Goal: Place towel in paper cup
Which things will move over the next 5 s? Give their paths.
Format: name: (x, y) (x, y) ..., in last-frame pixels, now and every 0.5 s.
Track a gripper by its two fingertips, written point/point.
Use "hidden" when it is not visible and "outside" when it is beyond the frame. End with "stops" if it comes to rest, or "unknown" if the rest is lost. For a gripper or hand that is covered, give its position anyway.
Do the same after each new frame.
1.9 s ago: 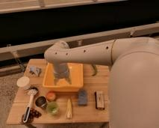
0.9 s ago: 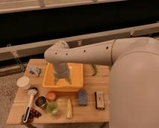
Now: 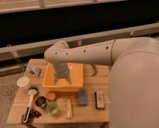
robot's right gripper: (56, 83)/(71, 82) (56, 83)/(71, 82) (56, 83)/(71, 81) (56, 83)/(71, 81) (56, 83)/(71, 82) (56, 83)/(71, 82) (56, 83)/(71, 82) (56, 83)/(72, 82) (50, 76)/(66, 75) (41, 66)/(57, 66) (32, 61)/(48, 59)

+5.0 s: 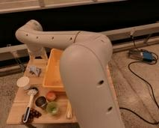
robot's right gripper: (32, 61)/(48, 59) (29, 62)/(43, 58) (29, 62)/(43, 58) (30, 60)/(44, 57) (30, 60)/(42, 57) (28, 63)/(40, 60) (27, 67)/(39, 63) (27, 67)/(39, 63) (26, 67)/(39, 63) (26, 67)/(39, 63) (26, 71)/(38, 66)

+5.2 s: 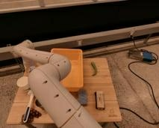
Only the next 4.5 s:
crumpled blue-grey towel: (35, 71) (35, 70) (34, 70) (31, 68) (26, 69) (21, 73) (20, 78) (19, 81) (21, 82) (23, 82)
robot's right gripper: (27, 72)/(39, 67) (30, 70)/(38, 67) (32, 69)/(33, 68) (29, 65)/(30, 65) (23, 66)/(24, 65) (17, 69)/(19, 69) (17, 75)/(18, 75) (12, 80)/(19, 78) (9, 82)/(26, 76) (11, 81)/(31, 75)

